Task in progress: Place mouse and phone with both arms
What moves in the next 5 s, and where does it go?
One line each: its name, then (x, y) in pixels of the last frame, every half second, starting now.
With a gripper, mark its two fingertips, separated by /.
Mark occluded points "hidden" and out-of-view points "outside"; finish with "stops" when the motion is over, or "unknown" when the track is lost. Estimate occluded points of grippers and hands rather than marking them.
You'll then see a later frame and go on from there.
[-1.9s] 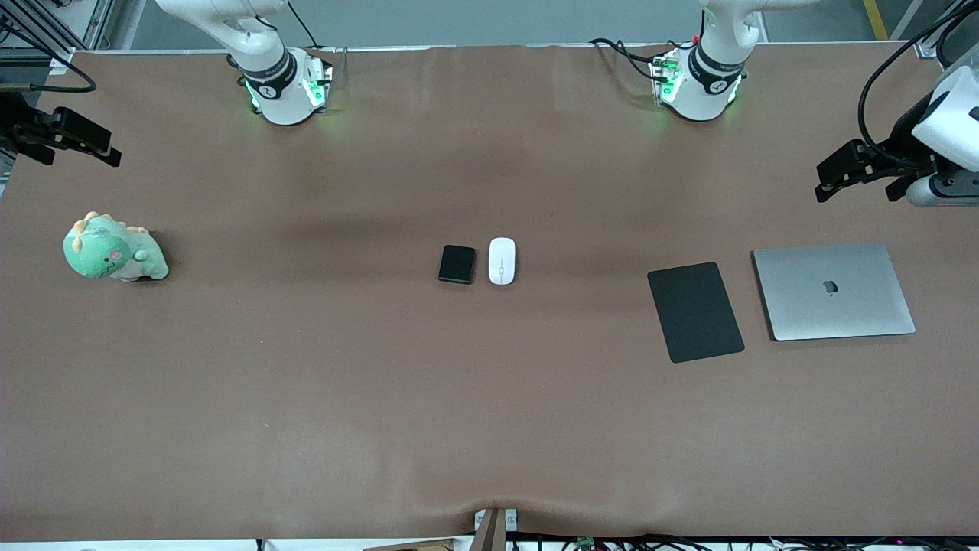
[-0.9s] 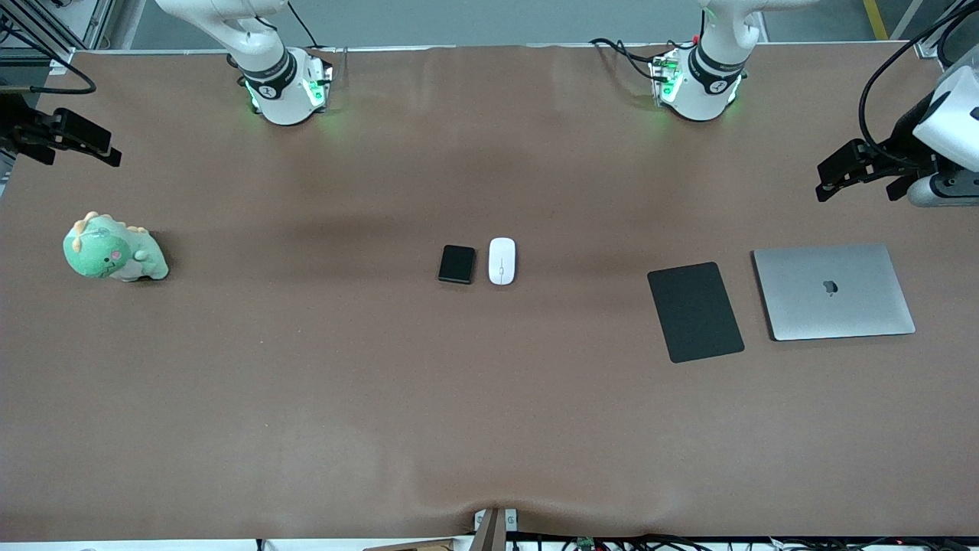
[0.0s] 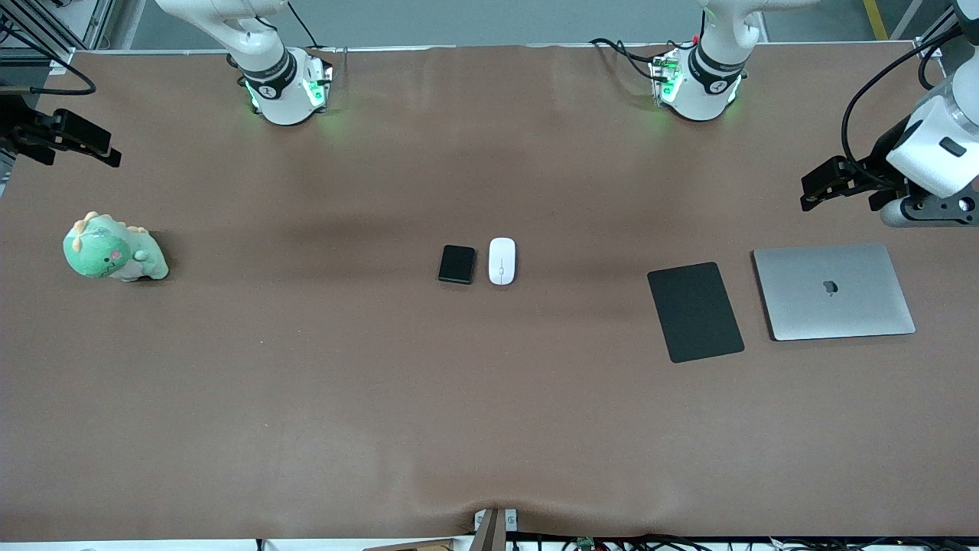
robot's left gripper: (805, 206)/(868, 205) (781, 202)/(845, 205) (688, 228)/(746, 240) (610, 243)/(661, 259) (529, 252)/(577, 260) (481, 264)/(524, 269) (480, 263)/(520, 266) (482, 263)/(521, 263) (482, 261)/(520, 259) stops
robot's right gripper: (62, 163)/(121, 164) (62, 163)/(121, 164) (62, 164)/(121, 165) (69, 177)/(127, 178) (75, 182)/(132, 183) (102, 202)/(157, 202) (120, 211)/(174, 211) (149, 215)/(202, 212) (173, 218)/(222, 215) (211, 223)/(260, 224) (233, 235)/(282, 237)

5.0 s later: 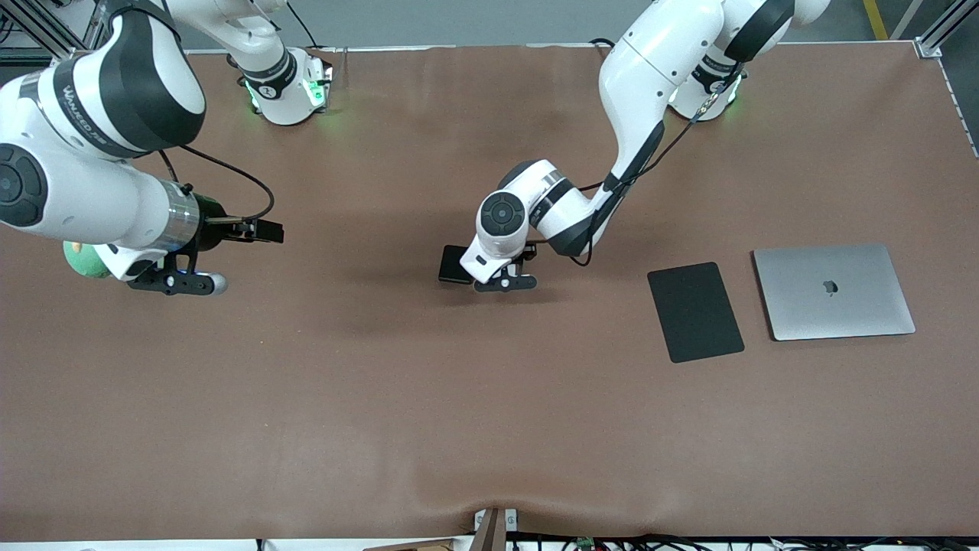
robot's left gripper: (488, 261)/(514, 259) (491, 266)/(516, 264) (531, 279)/(560, 276) (613, 301)/(645, 300) (674, 312)/(705, 309) (683, 316)/(711, 312) (684, 316)/(709, 310) (678, 314)/(704, 308) (676, 314)/(702, 308) (679, 314)/(704, 309) (677, 315)/(710, 308)
robot's right gripper: (233, 235)/(282, 237) (249, 239)/(297, 243) (292, 247)/(338, 253) (339, 250)/(384, 257) (373, 262)/(416, 269) (406, 270)/(448, 275) (421, 274)/(462, 276) (429, 265)/(468, 268) (436, 264)/(473, 269) stops

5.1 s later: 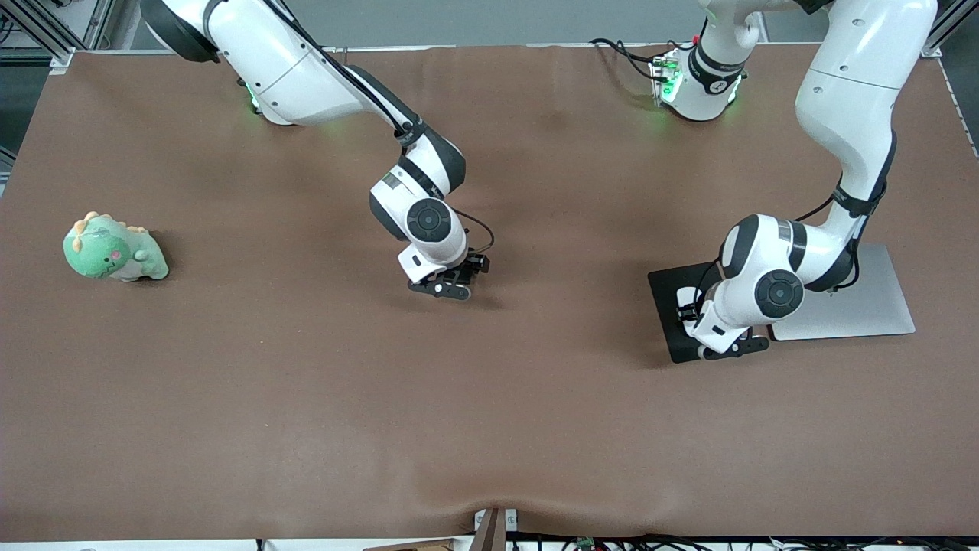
small black phone: (457, 263) (457, 263) (453, 269) (430, 280) (391, 285) (349, 288) (286, 288) (237, 283) (222, 278) (211, 270) (213, 263)
robot's left gripper: (675, 316)/(712, 308) (681, 319)/(725, 312) (732, 306)/(787, 301) (775, 272)/(838, 266) (786, 244)/(849, 237) (802, 231)/(865, 224) (811, 230)/(875, 223) (817, 210)/(882, 204) stops
robot's right gripper: (441, 264)/(477, 270) (442, 269)/(473, 273) (437, 272)/(467, 278) (412, 278)/(443, 287) (374, 283)/(406, 294) (330, 290)/(364, 298) (270, 293)/(305, 297) (224, 290)/(258, 291) (209, 285)/(242, 285) (196, 278)/(227, 278) (203, 269)/(234, 270)

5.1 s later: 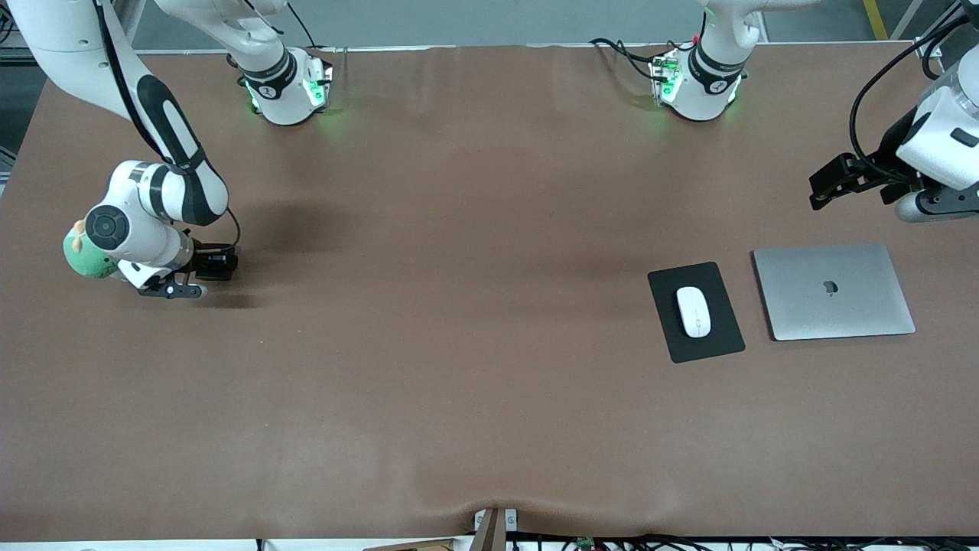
robot's right gripper: (204, 269)/(234, 269) (196, 272)/(234, 273) (179, 281)/(218, 282) (157, 284)/(200, 284) (124, 274)/(171, 272) (89, 265)/(141, 258) (58, 241)/(114, 234) (21, 201)/(83, 191) (31, 180)/(91, 176) (52, 174)/(111, 169) (44, 175)/(104, 171)

